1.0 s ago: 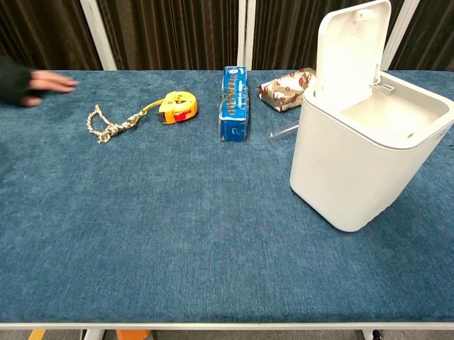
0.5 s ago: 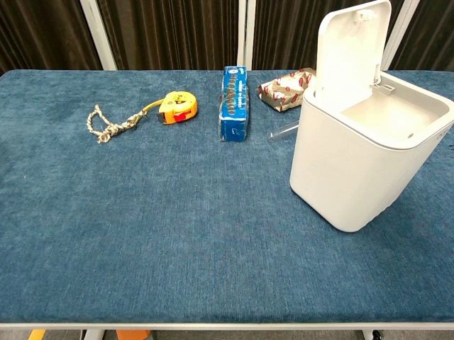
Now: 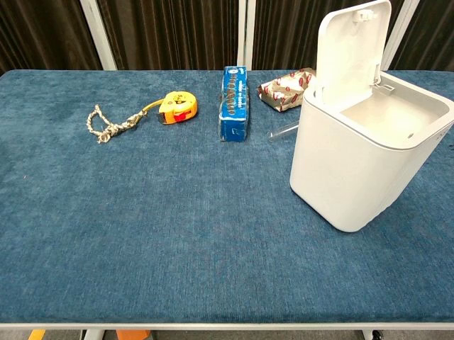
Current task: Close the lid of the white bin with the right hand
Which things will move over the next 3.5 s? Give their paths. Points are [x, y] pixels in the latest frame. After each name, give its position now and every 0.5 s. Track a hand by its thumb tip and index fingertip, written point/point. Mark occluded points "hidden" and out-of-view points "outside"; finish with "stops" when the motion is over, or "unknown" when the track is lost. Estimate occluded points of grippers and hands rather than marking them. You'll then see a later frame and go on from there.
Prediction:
white bin lid: [353, 54] [353, 54] [356, 54] [379, 68] [381, 105] stops
right black robot hand: outside [394, 1]/[362, 0] [399, 2]/[339, 9] [451, 72]/[350, 13] [413, 105]/[387, 58] [399, 108]/[379, 67] outside outside

